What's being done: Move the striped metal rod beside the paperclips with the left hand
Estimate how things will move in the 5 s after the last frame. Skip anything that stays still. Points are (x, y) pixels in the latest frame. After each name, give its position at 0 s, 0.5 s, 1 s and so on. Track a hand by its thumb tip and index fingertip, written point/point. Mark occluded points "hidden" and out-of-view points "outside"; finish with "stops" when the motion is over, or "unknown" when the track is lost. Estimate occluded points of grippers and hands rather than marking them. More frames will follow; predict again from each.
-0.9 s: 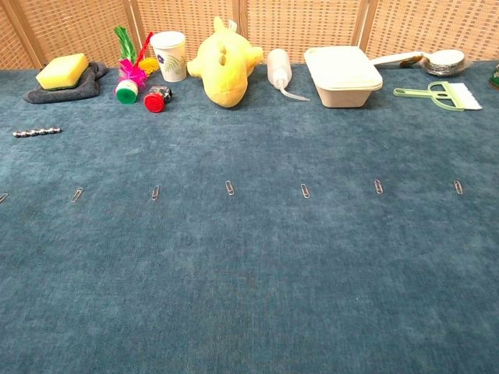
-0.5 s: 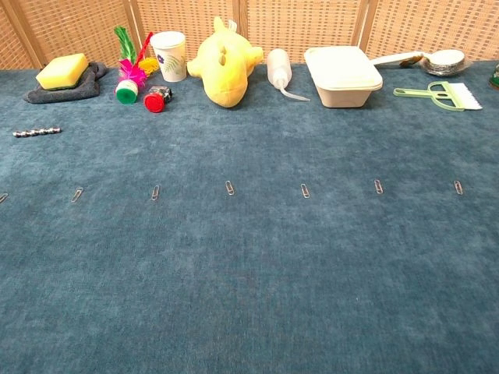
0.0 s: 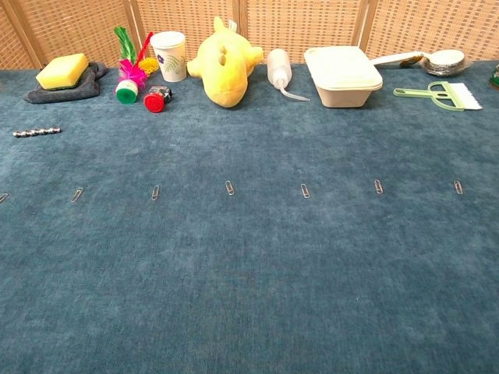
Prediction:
left hand: outside (42, 104)/(48, 76) (50, 115)/(54, 96) (55, 128)/(55, 111) (60, 129)/(62, 118) (58, 133)/(61, 123) (55, 135)/(57, 127) (48, 131)/(50, 125) (43, 132)/(45, 126) (42, 135)/(45, 128) (44, 137)/(45, 129)

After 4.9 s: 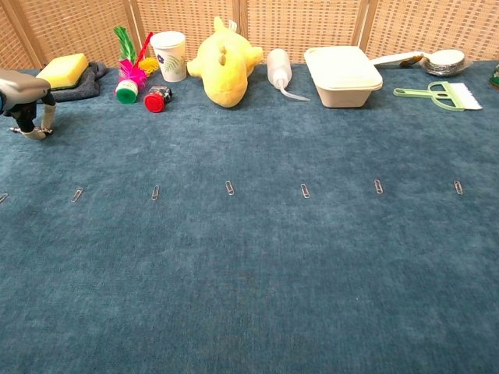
striped metal rod: (31, 130) (31, 132) (35, 104) (11, 102) hidden hidden (3, 173) (11, 136) (34, 118) (67, 137) (81, 151)
metal paperclip: (2, 198) (2, 198) (2, 198) (2, 198) (2, 198) (2, 198) (13, 189) (15, 147) (36, 127) (62, 136) (70, 144)
left hand: (44, 137)/(45, 129) (44, 138)/(45, 129) (44, 109)/(44, 100) (15, 100)/(16, 90) outside outside (4, 168)/(5, 157) (14, 135)/(14, 126) (36, 121)/(36, 112) (54, 134)/(66, 114) outside

